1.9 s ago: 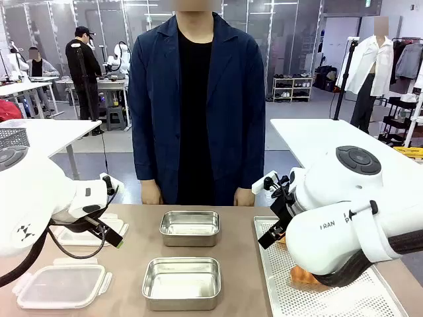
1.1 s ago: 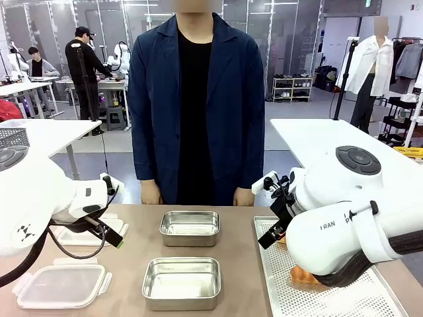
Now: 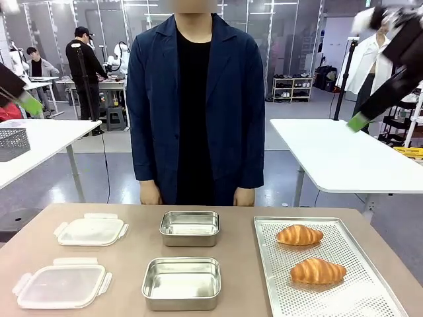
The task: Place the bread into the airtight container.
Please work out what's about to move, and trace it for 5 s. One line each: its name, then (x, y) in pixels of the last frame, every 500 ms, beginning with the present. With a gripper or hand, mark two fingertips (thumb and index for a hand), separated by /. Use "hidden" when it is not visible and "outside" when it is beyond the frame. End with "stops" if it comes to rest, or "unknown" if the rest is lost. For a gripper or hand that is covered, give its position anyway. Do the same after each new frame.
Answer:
robot's left gripper: (39, 115)/(13, 107) outside stops
robot's right gripper: (374, 113)/(350, 128) outside/(410, 89) outside/(410, 90) outside/(412, 115) (368, 156)/(380, 189) (330, 217)/(339, 247) (318, 238)/(325, 266) (320, 251)/(328, 279) (316, 252)/(323, 278) (315, 257)/(322, 283) (317, 269)/(320, 283)

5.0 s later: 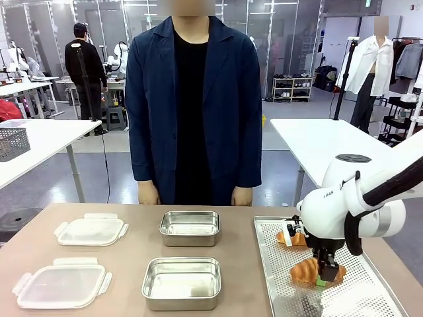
golden croissant: (317, 271) (313, 254) (264, 228) (200, 249) (183, 272) (182, 278) (181, 282) stops
hand on the left: (159, 205)/(153, 211) (159, 205)/(153, 211) (159, 205)/(153, 211) (159, 205)/(153, 211) (159, 205)/(153, 211) (159, 205)/(154, 211) (160, 205)/(155, 211) (162, 204)/(157, 210) (166, 202)/(160, 208) (160, 205)/(154, 211) (108, 226)/(98, 234)
hand on the right: (232, 207)/(237, 215) (232, 207)/(237, 215) (232, 207)/(237, 215) outside outside outside outside outside outside (232, 209)/(237, 217) (177, 227)/(183, 240)
robot's right gripper: (317, 269)/(320, 283) (312, 253)/(314, 267) (267, 228)/(265, 240) (206, 246)/(201, 259) (189, 268)/(183, 283) (185, 267)/(174, 289) (188, 258)/(175, 283) (189, 258)/(175, 284) (189, 258)/(175, 284) (208, 235)/(194, 257) (283, 194)/(272, 211)

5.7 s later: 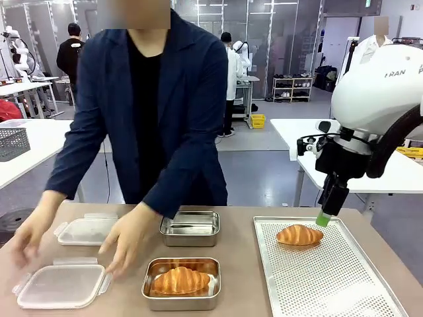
large clear plastic lid: (63, 285) (114, 242) (150, 226) (164, 249) (178, 273) (181, 277) stops
hand on the left: (36, 255)/(20, 265) (78, 221)/(74, 230) (111, 212)/(110, 221) (129, 243)/(121, 250) (148, 273)/(133, 279) (166, 264)/(163, 292) (169, 260)/(170, 303) (149, 264)/(138, 297) (129, 199)/(119, 208) (155, 196)/(150, 203) (158, 202)/(152, 208)
hand on the right: (100, 252)/(106, 273) (149, 219)/(147, 238) (184, 212)/(179, 229) (198, 243)/(198, 260) (213, 274)/(216, 290) (205, 265)/(190, 288) (200, 262)/(183, 293) (216, 263)/(222, 292) (266, 173)/(268, 182) (244, 189)/(245, 194) (244, 195)/(245, 200)
robot's right gripper: (323, 206)/(321, 224) (322, 197)/(322, 214) (298, 198)/(302, 214) (394, 180)/(391, 194) outside outside outside outside outside outside outside

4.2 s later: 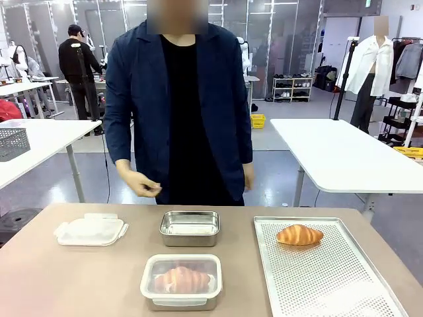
hand on the left: (160, 186)/(157, 193) (152, 203)/(145, 209) (162, 201)/(157, 207) (173, 198)/(170, 203) (178, 198)/(175, 202) (169, 200)/(165, 204) (159, 202)/(154, 207) (154, 203)/(149, 208) (154, 203)/(149, 208) (158, 203)/(154, 208) (162, 203)/(157, 208)
hand on the right: (246, 185)/(248, 191) (242, 192)/(243, 197) (245, 196)/(247, 202) (247, 200)/(250, 206) (250, 201)/(254, 207) (239, 203)/(244, 209) (230, 204)/(235, 210) (229, 204)/(233, 210) (228, 204)/(232, 210) (230, 204)/(234, 210) (232, 204)/(236, 210)
robot's right gripper: outside outside outside (337, 187)/(347, 216) (317, 197)/(327, 225) (317, 194)/(328, 222) (307, 199)/(317, 224) (299, 206)/(306, 228) (297, 214)/(302, 234) (298, 223)/(303, 242) (299, 231)/(303, 245)

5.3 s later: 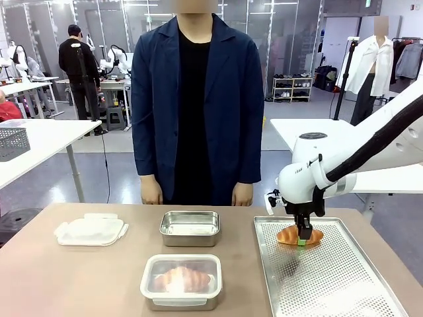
golden croissant: (299, 235) (294, 220) (262, 207) (222, 209) (190, 212) (190, 216) (190, 227) (190, 233) stops
hand on the left: (162, 203)/(157, 208) (163, 203)/(158, 208) (163, 203)/(159, 208) (163, 203)/(158, 208) (162, 203)/(157, 207) (162, 203)/(158, 207) (165, 202)/(160, 207) (171, 201)/(166, 206) (177, 201)/(172, 205) (180, 200)/(176, 204) (158, 196)/(154, 201)
hand on the right: (233, 204)/(237, 210) (233, 205)/(237, 211) (233, 205)/(237, 211) (233, 204)/(237, 210) (233, 204)/(237, 209) (233, 204)/(237, 210) (235, 204)/(239, 210) (241, 205)/(245, 211) (247, 205)/(251, 212) (250, 205)/(254, 212) (224, 199)/(225, 206)
robot's right gripper: (299, 234)/(301, 243) (299, 217)/(301, 225) (259, 206)/(259, 214) (209, 209)/(207, 217) (192, 209)/(189, 217) (194, 210)/(188, 226) (195, 210)/(188, 227) (196, 207)/(189, 225) (196, 208)/(189, 226) (197, 207)/(190, 225) (221, 161)/(212, 176)

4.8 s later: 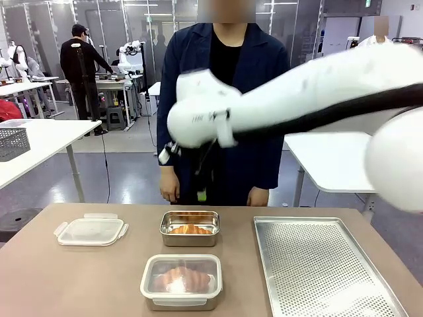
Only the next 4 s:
small clear plastic lid: (91, 230) (91, 230) (91, 230) (143, 206) (180, 204) (190, 223) stops
hand on the left: (178, 197)/(174, 202) (129, 193)/(124, 199) (65, 220)/(55, 230) (117, 198)/(111, 209) (153, 198)/(148, 208) (175, 206)/(156, 225) (186, 207)/(194, 230) (175, 216)/(156, 248) (169, 204)/(161, 217)
hand on the right: (248, 205)/(252, 212) (187, 188)/(185, 197) (116, 214)/(118, 232) (171, 197)/(174, 207) (210, 199)/(215, 206) (200, 203)/(213, 219) (198, 210)/(186, 222) (208, 225)/(217, 250) (241, 199)/(244, 212)
robot's right gripper: (210, 182)/(203, 199) (250, 133)/(235, 144) (330, 93)/(304, 99) (386, 85)/(352, 90) stops

